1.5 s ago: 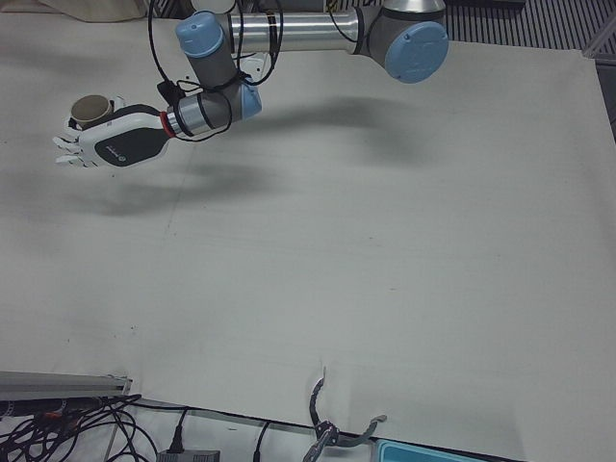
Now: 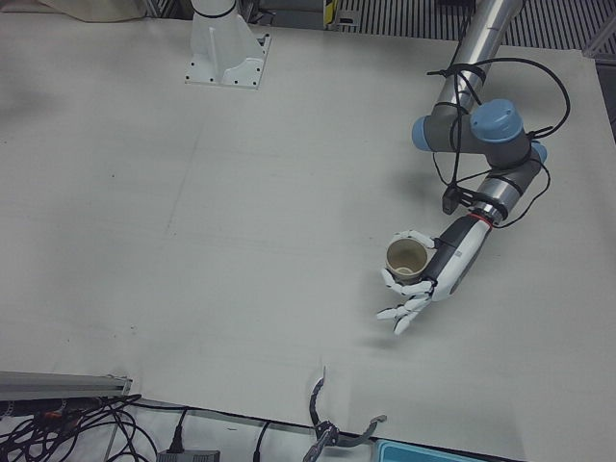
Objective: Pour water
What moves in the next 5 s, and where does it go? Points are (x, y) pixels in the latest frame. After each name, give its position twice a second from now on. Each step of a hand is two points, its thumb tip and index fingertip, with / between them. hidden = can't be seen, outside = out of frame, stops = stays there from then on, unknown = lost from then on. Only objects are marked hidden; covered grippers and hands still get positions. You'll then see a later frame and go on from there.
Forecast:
beige cup: (406, 261) (424, 265) (443, 270) (453, 272) stops
white five-fingered robot hand: (393, 240)/(383, 270) (409, 247)/(403, 275) (425, 255)/(422, 279) (433, 259)/(433, 280) (433, 257)/(433, 280) (435, 238)/(431, 291) (438, 225)/(433, 303) (441, 226)/(444, 314) (451, 220)/(467, 313) (465, 209)/(497, 304) (480, 198)/(527, 294)

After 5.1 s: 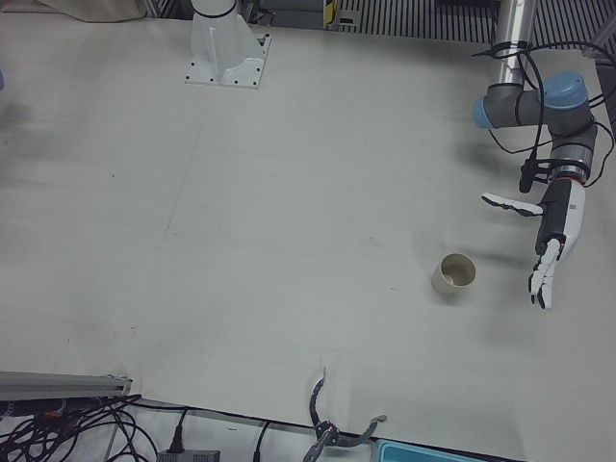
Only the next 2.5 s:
white five-fingered robot hand: (482, 196)/(532, 293) (484, 189)/(534, 281) (487, 181)/(535, 269) (489, 173)/(536, 257) stops

